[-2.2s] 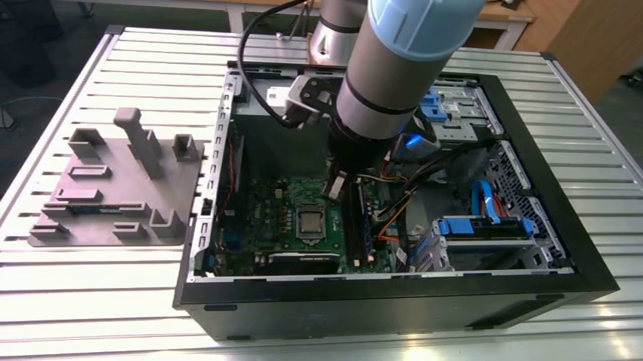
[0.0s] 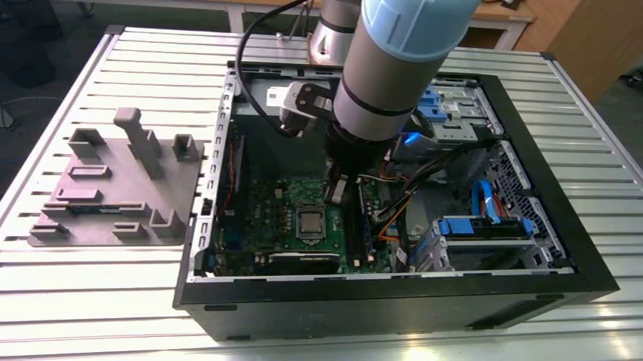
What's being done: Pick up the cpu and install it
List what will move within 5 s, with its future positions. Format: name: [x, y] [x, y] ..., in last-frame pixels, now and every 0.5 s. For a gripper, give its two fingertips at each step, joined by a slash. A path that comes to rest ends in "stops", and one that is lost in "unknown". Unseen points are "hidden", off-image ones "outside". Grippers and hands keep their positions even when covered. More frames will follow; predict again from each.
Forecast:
gripper: [334, 193]/[334, 193] [334, 193]/[334, 193] [333, 193]/[333, 193] [334, 193]/[334, 193] [334, 193]/[334, 193] [334, 195]/[334, 195] [334, 199]/[334, 199] [334, 200]/[334, 200] [334, 200]/[334, 201] [334, 204]/[334, 204] [334, 208]/[334, 208]

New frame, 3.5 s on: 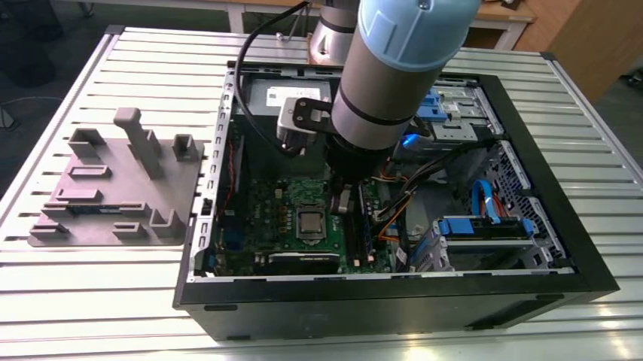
gripper: [334, 200]/[334, 200] [334, 200]/[334, 201] [334, 204]/[334, 204] [334, 208]/[334, 208] [334, 211]/[334, 211] [334, 213]/[334, 213] [333, 216]/[333, 216] [333, 221]/[333, 221] [333, 223]/[333, 224] stops

